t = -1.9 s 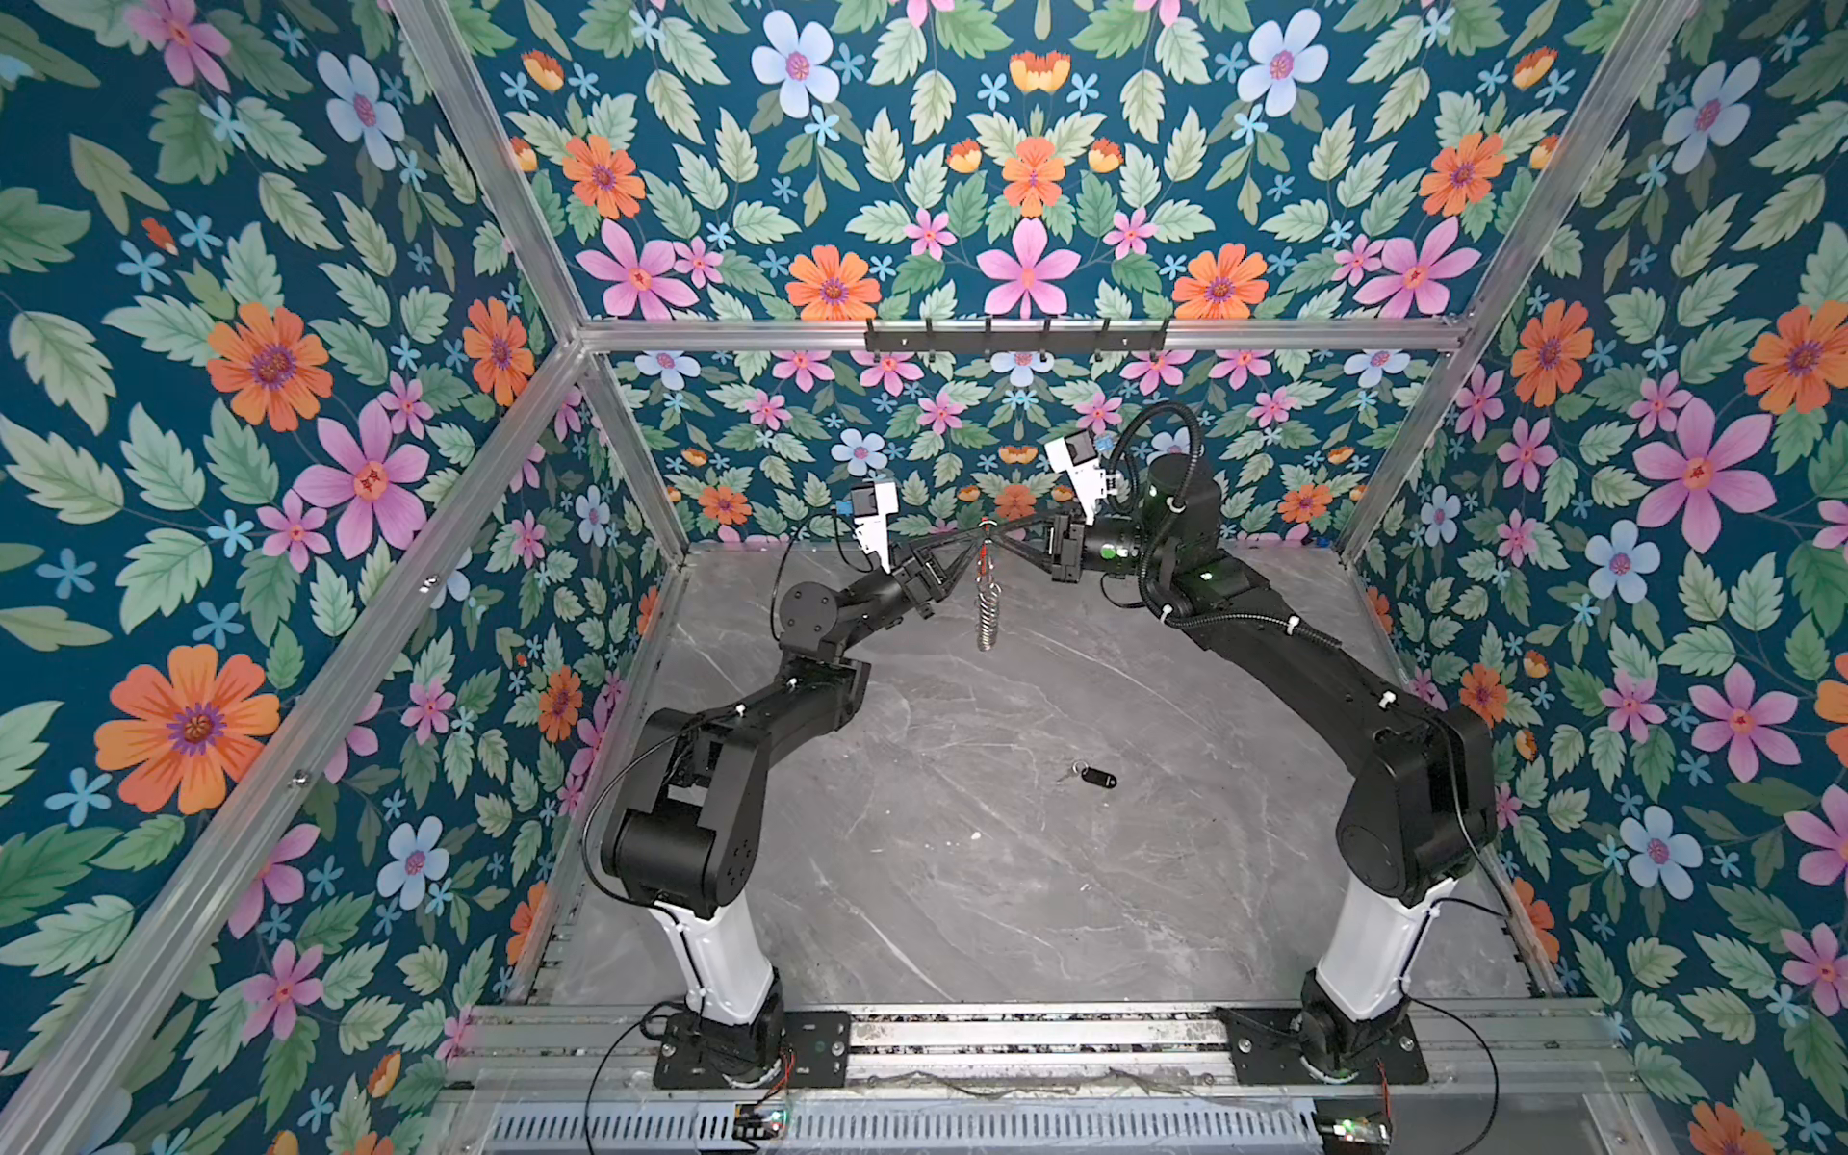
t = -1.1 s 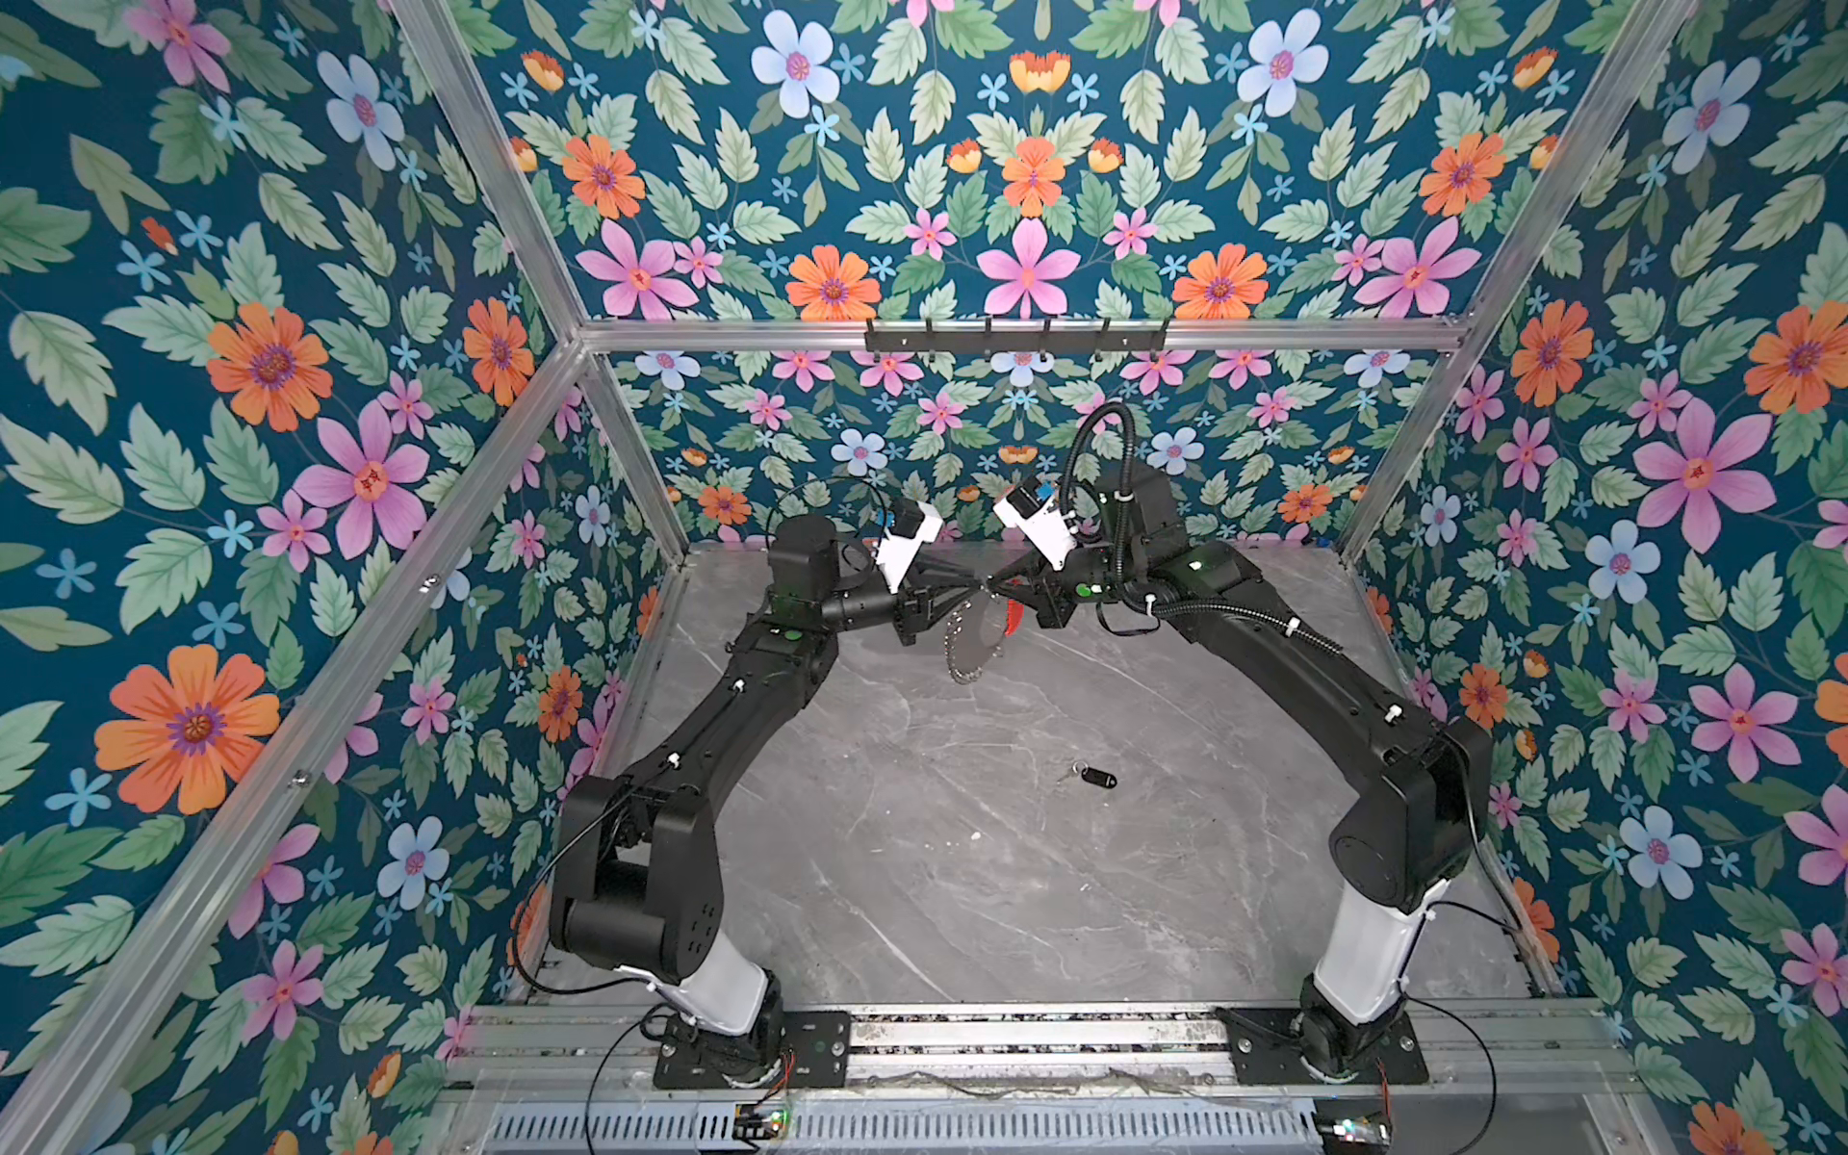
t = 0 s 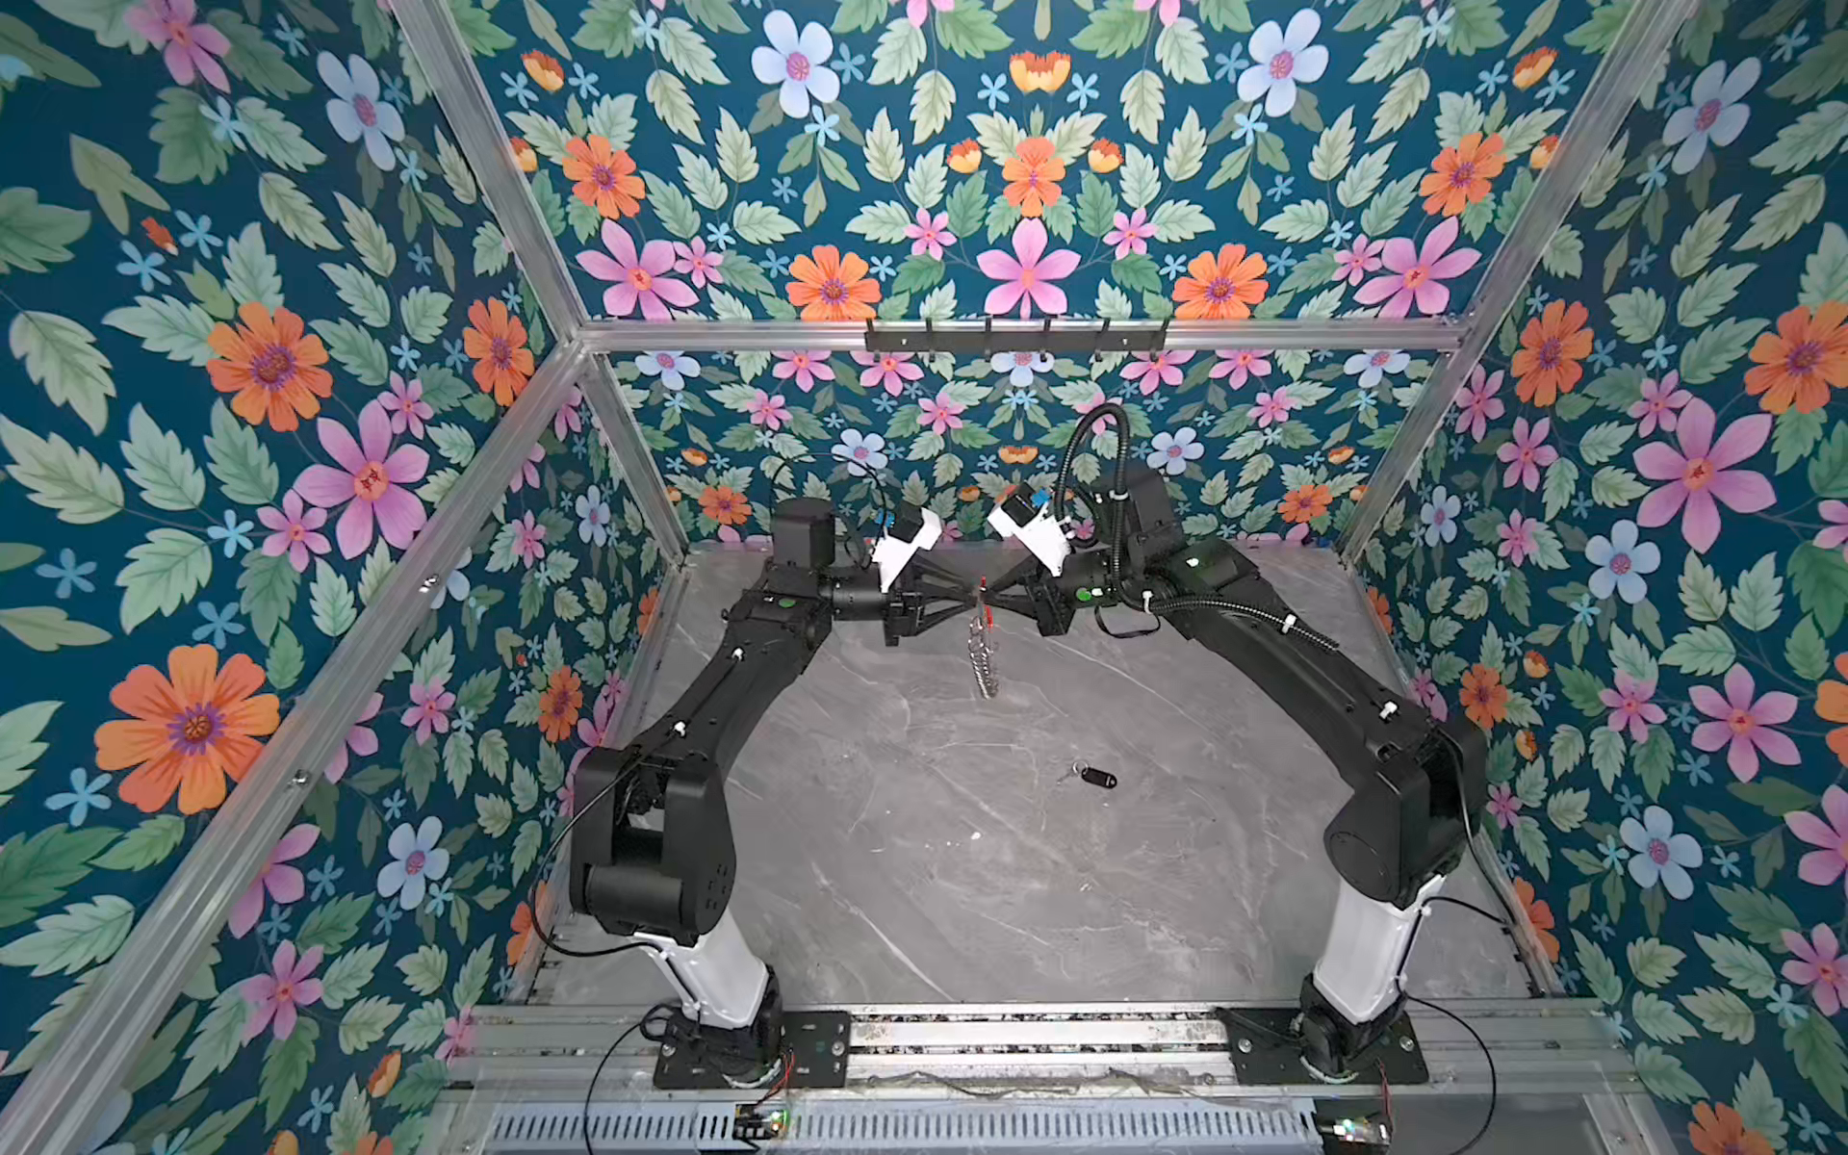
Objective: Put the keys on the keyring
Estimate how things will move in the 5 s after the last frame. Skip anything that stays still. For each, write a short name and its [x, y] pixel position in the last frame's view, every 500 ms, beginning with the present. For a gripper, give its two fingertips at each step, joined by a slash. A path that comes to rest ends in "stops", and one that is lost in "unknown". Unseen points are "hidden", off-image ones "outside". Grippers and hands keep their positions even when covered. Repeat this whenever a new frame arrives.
metal keyring plate: [979, 650] [969, 650] [975, 647] [983, 617] [982, 620] [991, 592] stops
key with red tag: [988, 615] [989, 618] [975, 609] [974, 570] [978, 562] [986, 560] [992, 556] [988, 552] stops
robot's left gripper: [974, 587]/[977, 600] [979, 596]/[979, 599] [979, 609]/[979, 609] [974, 564]/[974, 564] [978, 549]/[978, 549] [980, 537]/[980, 537] [980, 529]/[980, 529] stops
robot's right gripper: [983, 596]/[983, 596] [980, 599]/[980, 599] [984, 605]/[994, 594] [987, 548]/[992, 545] [974, 552]/[978, 550] [1013, 530]/[1016, 529] [997, 525]/[998, 524] [991, 528]/[994, 524] [991, 527]/[994, 524] [992, 538]/[995, 534] [981, 523]/[983, 520]

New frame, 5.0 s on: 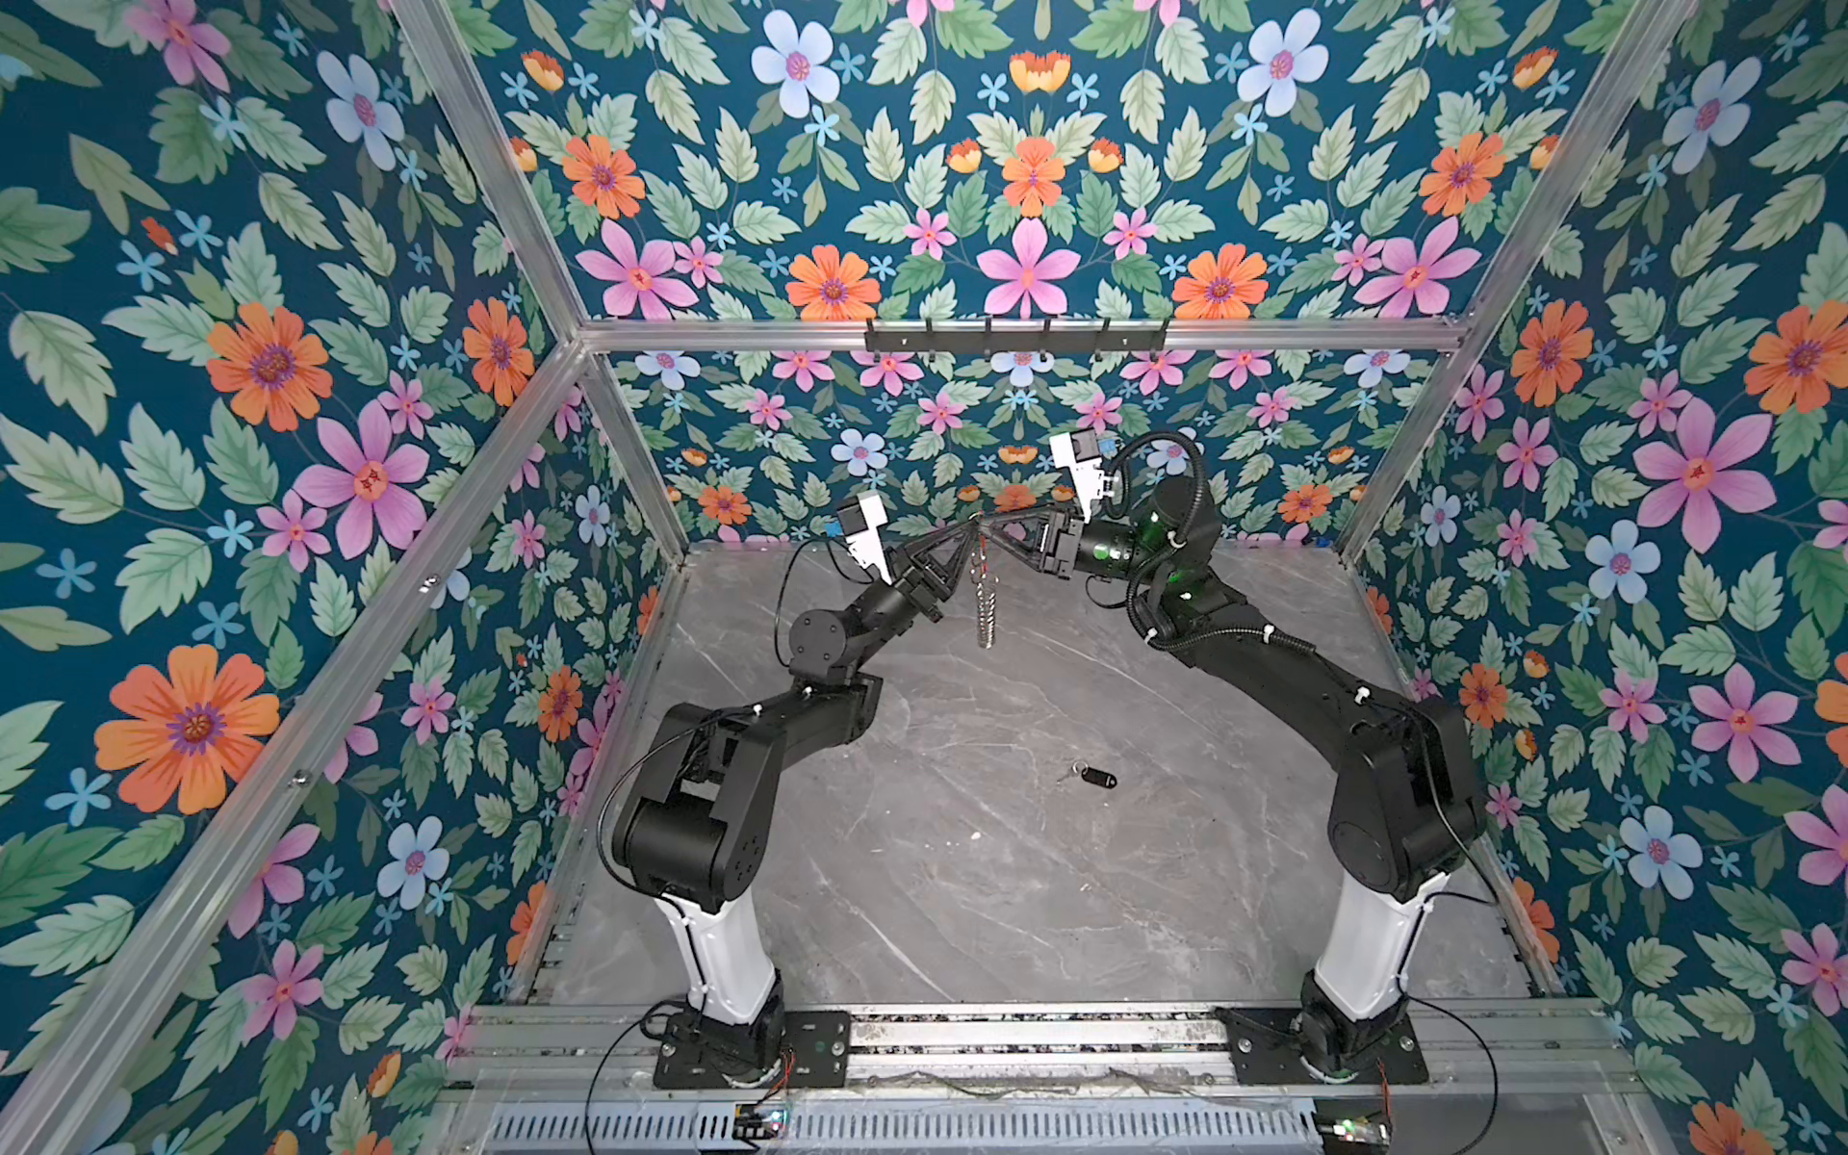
metal keyring plate: [985, 586] [980, 590] [983, 614] [985, 646] [964, 657] [974, 653] [987, 653] [991, 659] [996, 666] stops
key with red tag: [976, 552] [976, 554] [978, 577] [980, 611] [974, 622] [971, 618] [967, 615] [978, 615] [989, 615] [964, 613] [958, 619]
robot's left gripper: [973, 523]/[973, 523] [974, 521]/[974, 521] [947, 531]/[953, 541] [973, 584]/[976, 593] [977, 600]/[977, 600] [975, 602]/[975, 602] [968, 576]/[968, 576] [977, 581]/[977, 581] [987, 606]/[987, 606] [983, 619]/[983, 619] [982, 625]/[982, 625]
robot's right gripper: [981, 523]/[983, 520] [981, 521]/[981, 521] [996, 536]/[996, 536] [985, 590]/[985, 590] [980, 597]/[980, 597] [989, 594]/[997, 583] [992, 560]/[997, 557] [1005, 580]/[1015, 577] [1091, 720]/[1111, 724] [1089, 773]/[1114, 782] [1067, 775]/[1085, 780]

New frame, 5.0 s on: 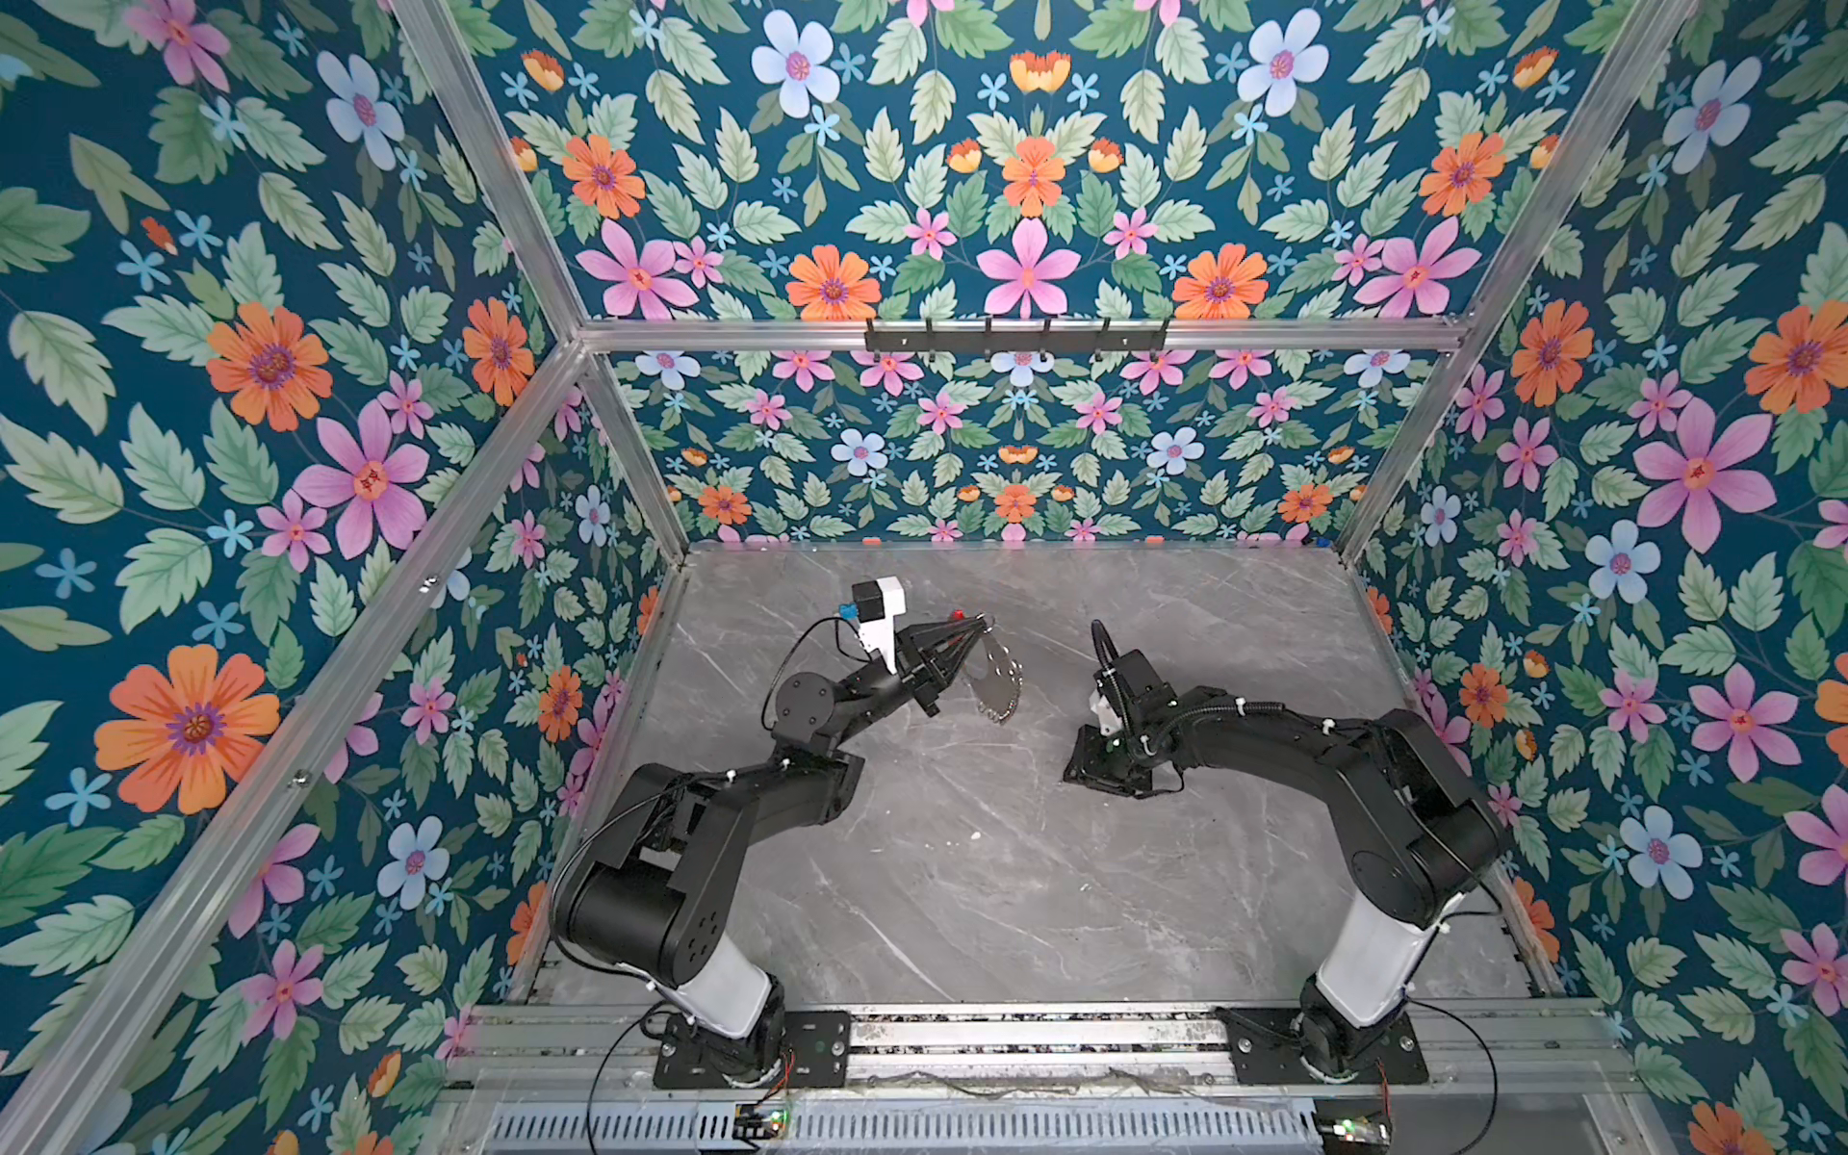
robot's right gripper: [1067, 778]/[1086, 784] [1076, 715]/[1093, 720] [1072, 745]/[1087, 747] [1071, 744]/[1084, 745] [1077, 749]/[1080, 750] [1079, 739]/[1079, 739] stops

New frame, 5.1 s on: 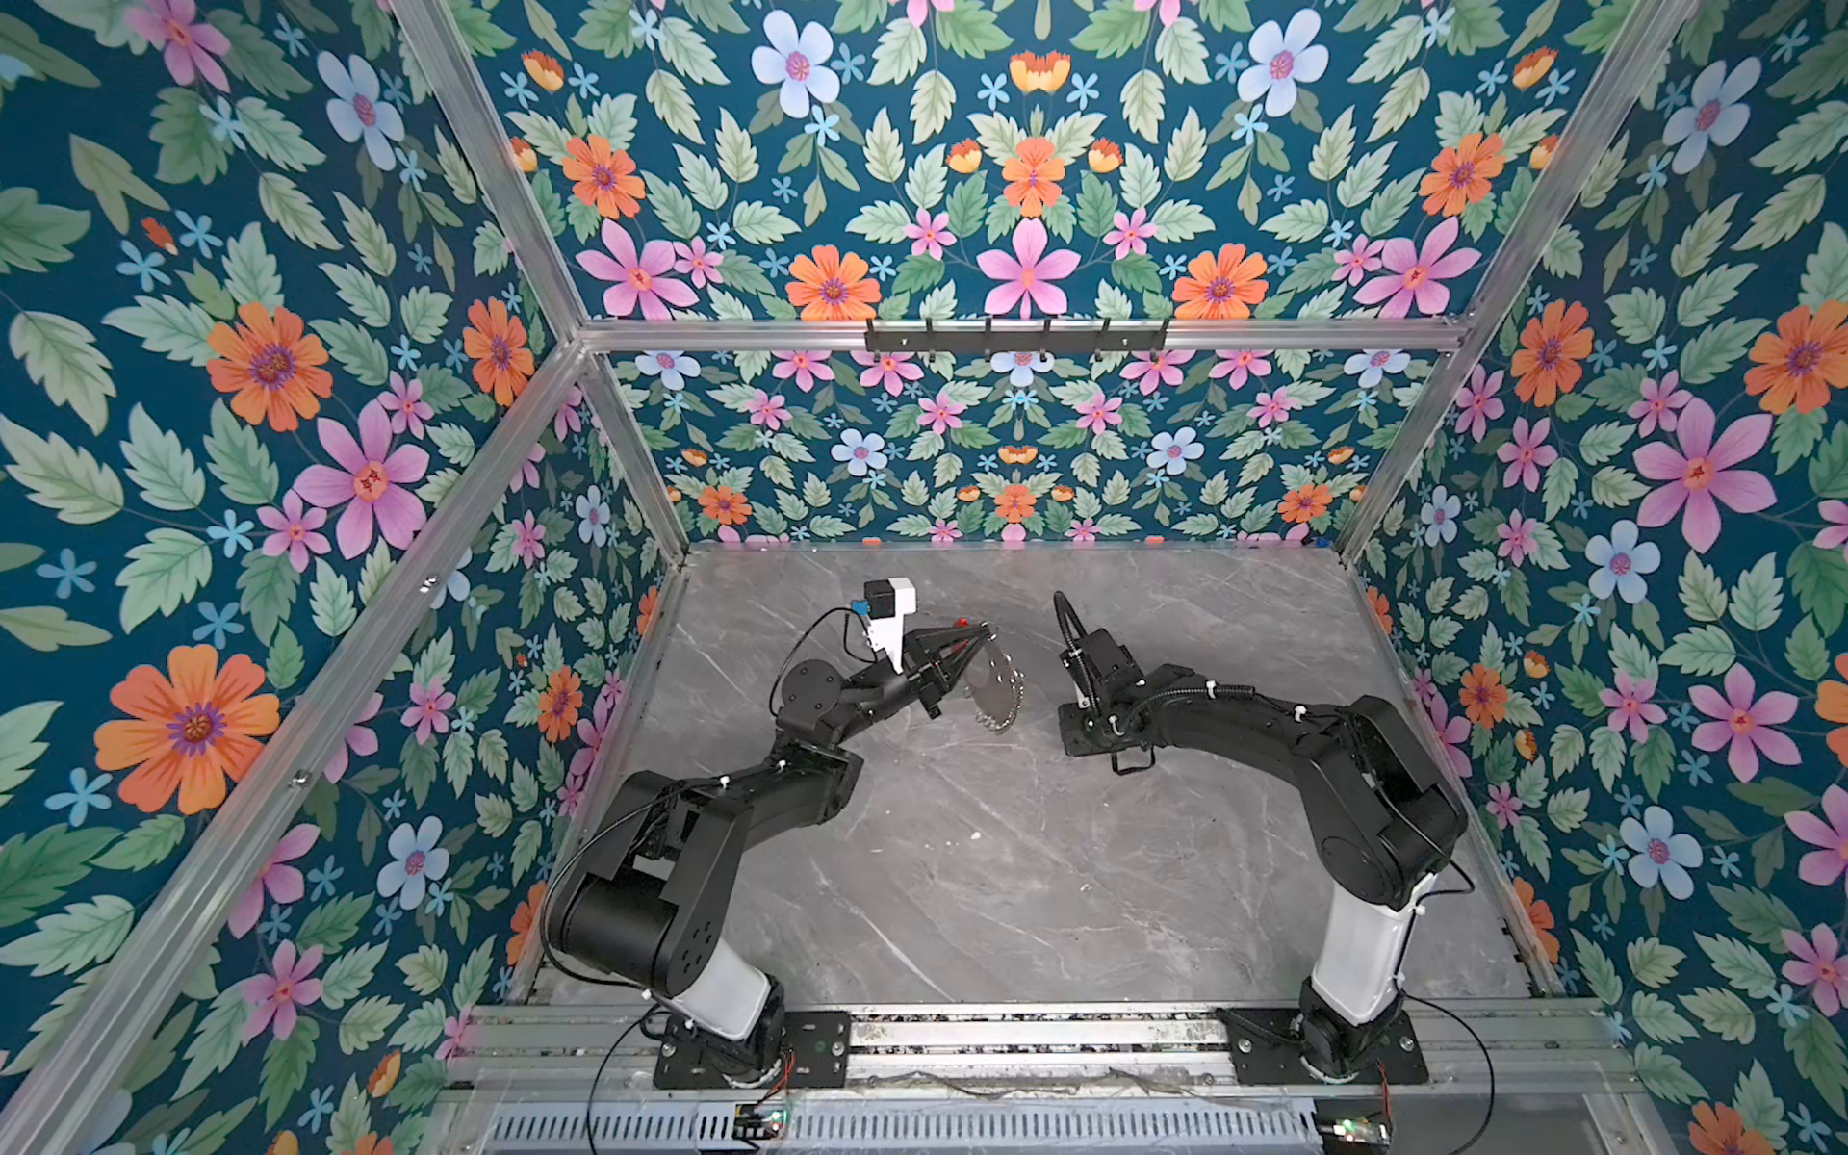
key with black tag: hidden hidden hidden [1066, 606] [1048, 601] [1048, 677] [1063, 728] [1053, 721] stops
robot's left gripper: [987, 630]/[987, 630] [987, 632]/[987, 632] [986, 634]/[986, 634] [987, 630]/[987, 630] [989, 596]/[989, 596] [973, 594]/[973, 594] [975, 602]/[975, 602] [973, 615]/[973, 615] stops
robot's right gripper: [1073, 738]/[1086, 736] [1073, 748]/[1085, 745] [1086, 745]/[1086, 745] [1099, 643]/[1099, 643] [1055, 590]/[1055, 590] [1057, 631]/[1057, 631] [1059, 735]/[1059, 735] stops

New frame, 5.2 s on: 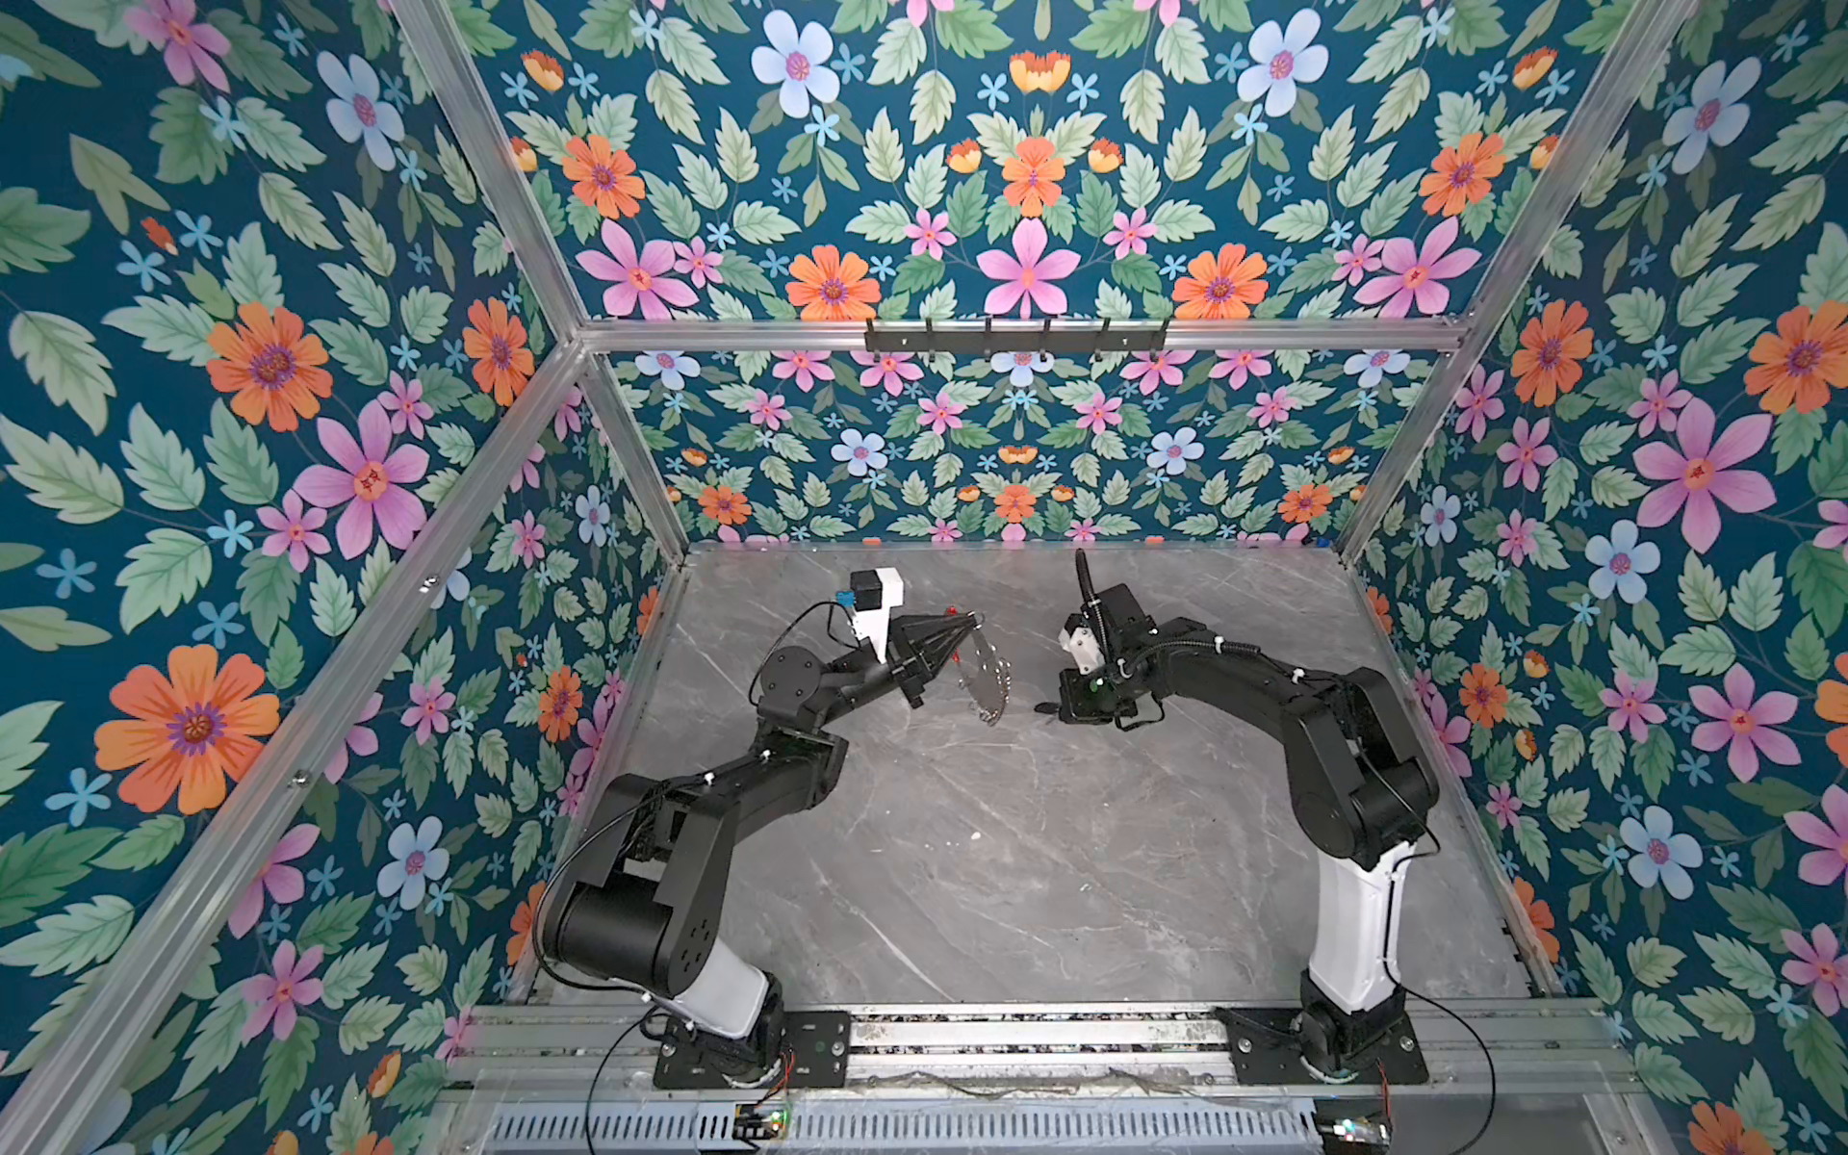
key with black tag: [1051, 707] [1039, 676] [1025, 635] [1011, 650] [999, 645] [996, 632] [997, 627] [1004, 631] [1017, 619] [1005, 612] [998, 612]
robot's right gripper: [1061, 718]/[1061, 718] [1041, 668]/[1041, 668] [1025, 633]/[1025, 633] [1012, 646]/[1012, 646] [995, 648]/[995, 648] [993, 636]/[993, 636] [998, 629]/[998, 629] [995, 633]/[995, 633] [1016, 622]/[1016, 622] [1000, 606]/[1000, 606] [996, 608]/[996, 608]

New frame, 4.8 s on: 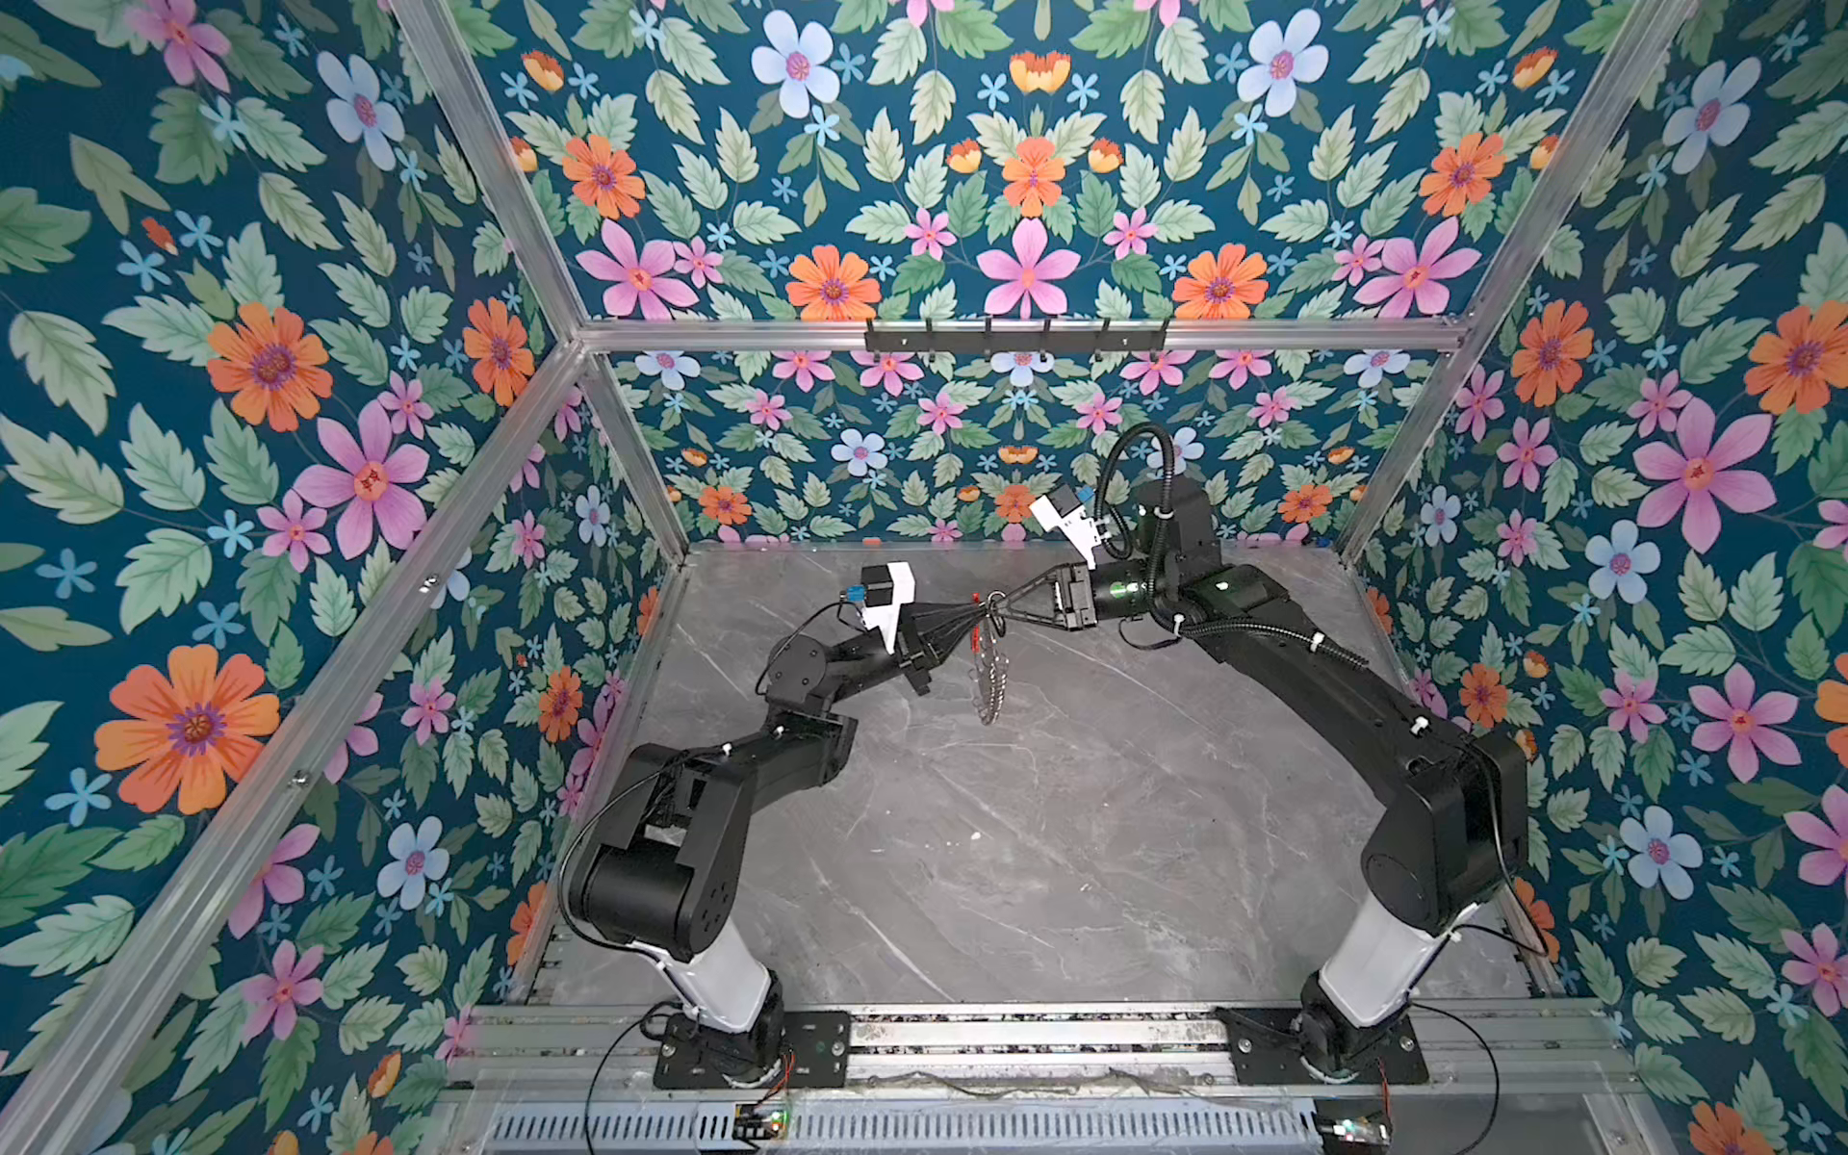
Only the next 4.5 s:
metal keyring plate: [990, 664] [992, 662] [994, 659] [995, 655] [997, 650] [995, 639] [985, 629] [980, 622] [979, 630] [973, 644]
key with red tag: [976, 615] [972, 609] [974, 603] [984, 597] [988, 591] [978, 580] [970, 562] [977, 552] [974, 569] [1002, 618]
robot's left gripper: [983, 609]/[983, 609] [983, 608]/[983, 608] [981, 605]/[981, 605] [983, 606]/[983, 606] [992, 595]/[992, 595] [988, 576]/[988, 576] [980, 567]/[980, 567] [977, 563]/[977, 563] [978, 564]/[982, 570] [942, 574]/[950, 585]
robot's right gripper: [997, 607]/[997, 607] [999, 608]/[999, 608] [999, 614]/[999, 614] [1001, 619]/[1001, 619] [1024, 594]/[1028, 596] [1002, 576]/[1006, 574] [985, 573]/[986, 572] [980, 569]/[980, 569] [984, 574]/[985, 574] [983, 598]/[983, 598]

